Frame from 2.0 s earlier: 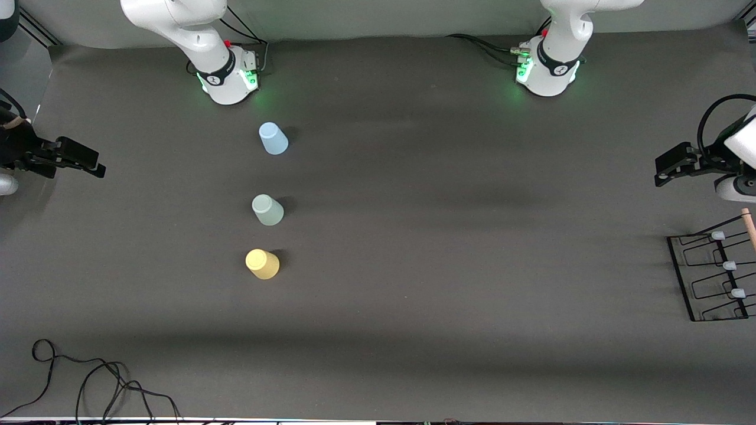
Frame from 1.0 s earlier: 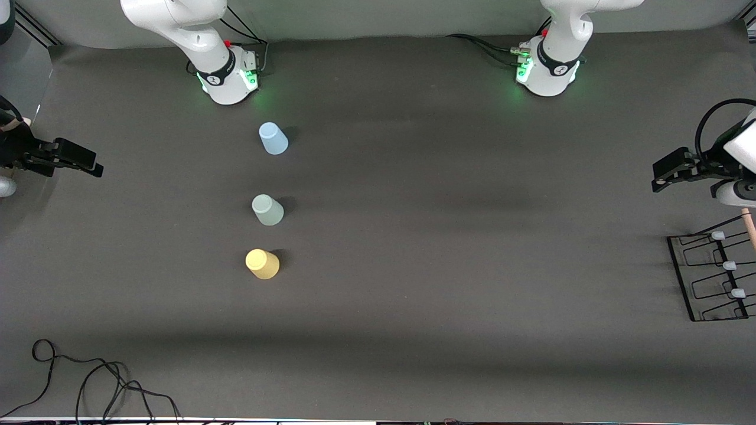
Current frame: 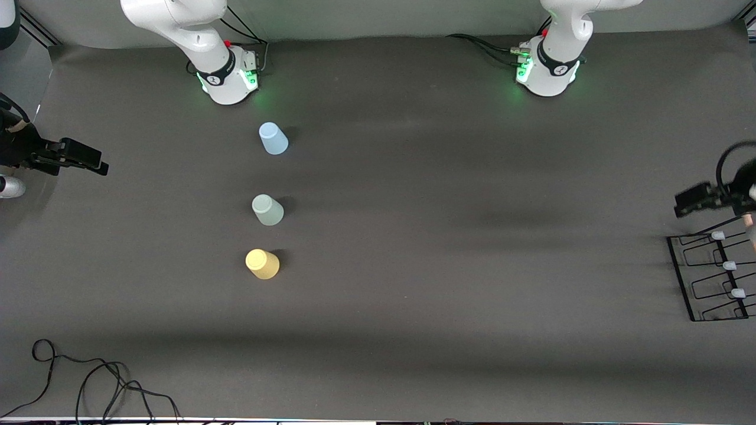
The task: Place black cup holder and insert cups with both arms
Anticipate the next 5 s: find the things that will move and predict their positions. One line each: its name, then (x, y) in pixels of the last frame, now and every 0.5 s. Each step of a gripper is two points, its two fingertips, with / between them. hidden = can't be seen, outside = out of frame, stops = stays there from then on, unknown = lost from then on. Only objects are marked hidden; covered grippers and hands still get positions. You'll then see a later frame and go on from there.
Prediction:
black wire cup holder with wooden handle: (724, 269) (724, 269) (724, 269) (724, 269) (725, 270) (726, 272) (675, 263) (611, 251) (541, 240) (466, 230) (412, 223)
robot's left gripper: (680, 213)/(734, 211) (722, 239)/outside (754, 249)/outside outside (751, 268)/outside outside outside (656, 251)/(664, 251) (550, 238)/(558, 239) (461, 224)/(468, 224) (408, 214)/(414, 214)

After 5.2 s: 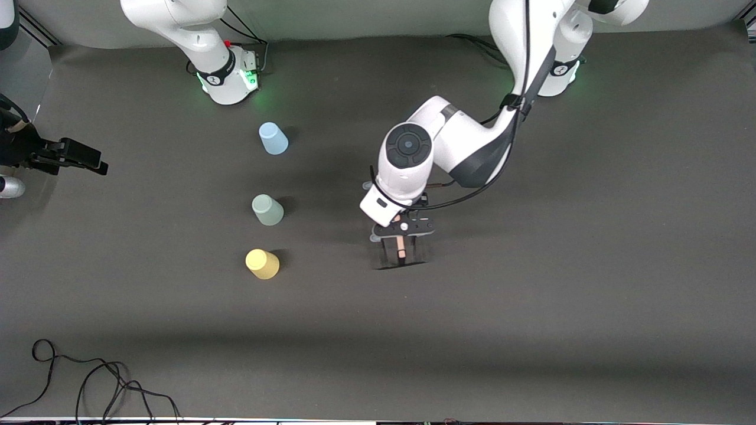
pale green cup: (268, 210) (268, 210) (268, 210) (268, 210) (268, 210) (268, 210) (268, 210) (268, 210) (267, 211) (263, 210) (277, 197)
robot's left gripper: (392, 213)/(398, 212) (384, 210)/(390, 210) (385, 211)/(391, 211) (378, 212)/(398, 211) (397, 218)/(436, 211) (519, 221)/(565, 214) (625, 223)/(675, 220) (639, 192)/(690, 188) (639, 183)/(690, 180) stops
robot's right gripper: (60, 170)/(105, 171) (65, 170)/(109, 170) (97, 169)/(140, 170) (157, 179)/(197, 183) (185, 182)/(220, 187) (230, 183)/(261, 190) (244, 195)/(274, 201) (246, 199)/(275, 206) (250, 201)/(273, 206) (251, 203)/(271, 208) (252, 185)/(274, 192)

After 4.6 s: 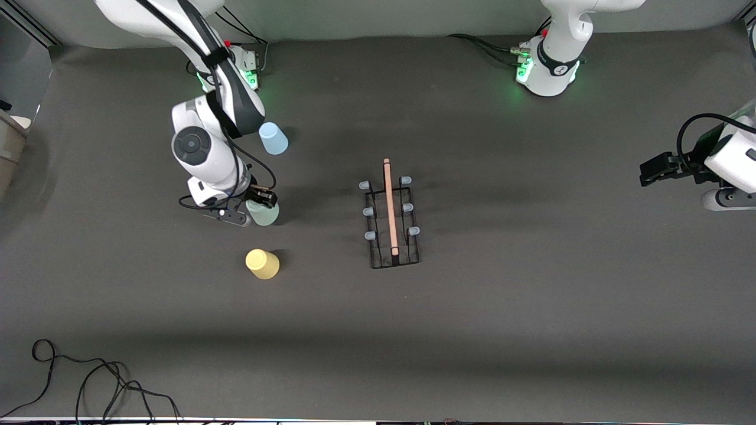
pale green cup: (262, 210) (283, 192) (332, 180) (362, 184) (367, 192) stops
robot's left gripper: (644, 182)/(694, 179) (641, 183)/(691, 180) (654, 183)/(704, 179) (653, 182)/(703, 178) (656, 179)/(706, 176) (658, 166)/(712, 164) (654, 170)/(707, 169) (666, 171)/(719, 169) stops
robot's right gripper: (249, 199)/(269, 205) (265, 179)/(287, 186) (318, 166)/(340, 175) (350, 171)/(371, 180) (356, 177)/(377, 186) (350, 178)/(380, 192) (308, 185)/(341, 199) (235, 218)/(271, 226) (222, 249)/(255, 256) (235, 261)/(265, 268) (246, 261)/(274, 267)

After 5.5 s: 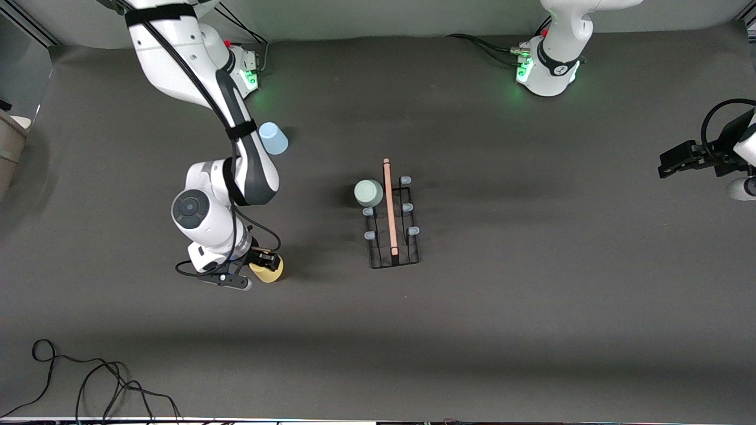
yellow cup: (266, 266) (305, 254) (342, 244) (366, 244) stops
robot's right gripper: (251, 264)/(272, 268) (269, 249)/(292, 255) (332, 236)/(354, 245) (352, 238)/(373, 248) (354, 237)/(382, 250) (328, 238)/(361, 252) (225, 207)/(262, 217) (104, 172)/(142, 176) (74, 170)/(117, 170) (66, 183)/(111, 180) (61, 174)/(105, 171)

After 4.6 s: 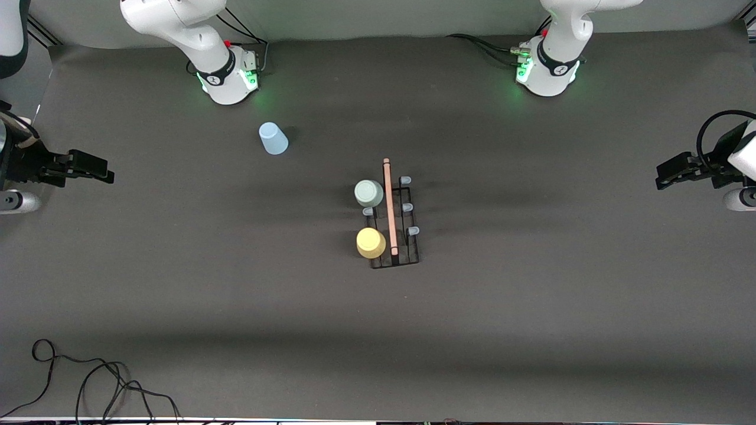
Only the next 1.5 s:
robot's right gripper: (66, 182)/(111, 179) (62, 174)/(106, 170) (75, 169)/(118, 168) (81, 168)/(125, 167)

